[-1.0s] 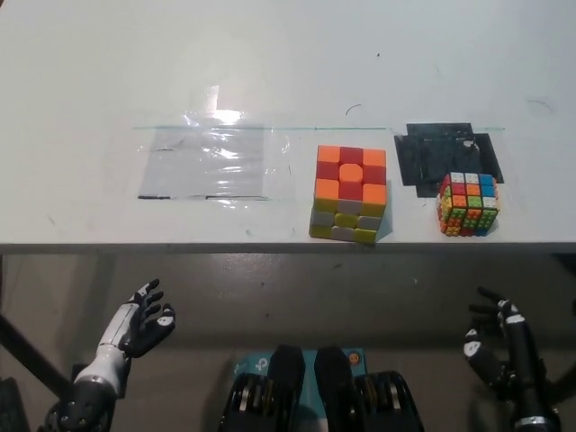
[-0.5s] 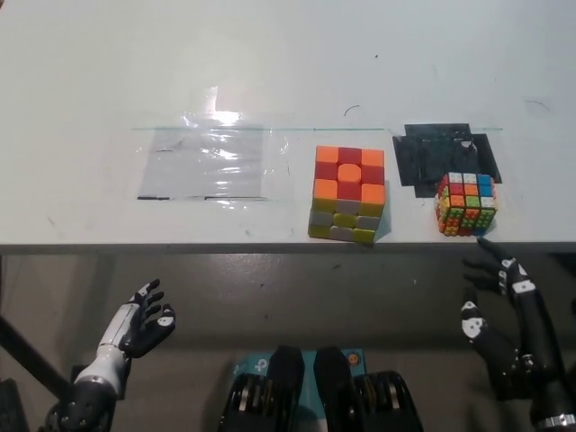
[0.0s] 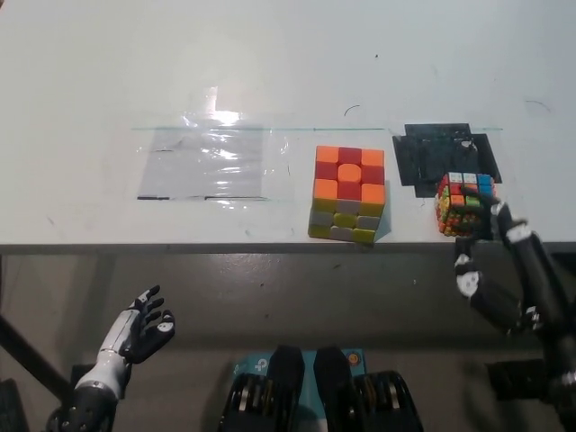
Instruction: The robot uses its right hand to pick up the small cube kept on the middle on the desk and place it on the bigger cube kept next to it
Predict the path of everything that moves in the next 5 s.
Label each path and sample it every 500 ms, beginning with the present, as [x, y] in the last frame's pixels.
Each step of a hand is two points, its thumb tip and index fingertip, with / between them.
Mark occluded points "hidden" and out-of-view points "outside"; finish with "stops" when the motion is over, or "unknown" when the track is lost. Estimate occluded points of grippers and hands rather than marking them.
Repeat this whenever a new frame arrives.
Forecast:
small multicolored puzzle cube: [467, 204] [467, 204] [467, 204] [468, 189] [467, 182] [470, 202] [477, 200] [480, 196] [472, 187] [464, 153] [445, 119]
left robot hand: [167, 311]/[159, 286] [167, 311]/[159, 286] [167, 311]/[159, 285] [166, 309]/[157, 284] [166, 308]/[156, 283] [164, 307]/[154, 283] [165, 300]/[155, 277] [164, 299]/[155, 275] [165, 300]/[155, 274] [167, 302]/[157, 277] [167, 306]/[157, 282]
right robot hand: [461, 239]/[461, 188] [446, 213]/[463, 128] [431, 232]/[440, 142] [432, 220]/[435, 134] [439, 195]/[430, 122] [432, 193]/[433, 161] [438, 191]/[436, 179] [443, 187]/[438, 180] [434, 180]/[429, 174] [427, 145]/[420, 141] [406, 113]/[397, 106]

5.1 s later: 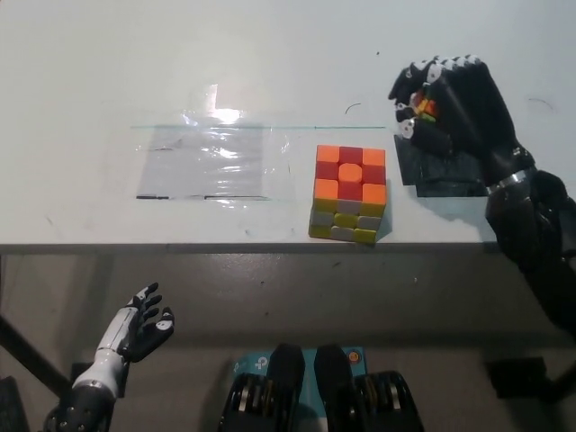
small multicolored puzzle cube: [438, 110] [385, 112] [381, 130] [376, 155] [372, 156] [358, 159] [348, 164] [356, 167] stops
right robot hand: [400, 104]/[390, 97] [342, 109]/[330, 102] [341, 126]/[329, 119] [339, 147]/[328, 140] [333, 146]/[322, 140] [311, 152]/[301, 145] [296, 163]/[286, 157] [298, 172]/[276, 107] [300, 182]/[277, 103] [280, 178]/[253, 78] [284, 136]/[264, 25]

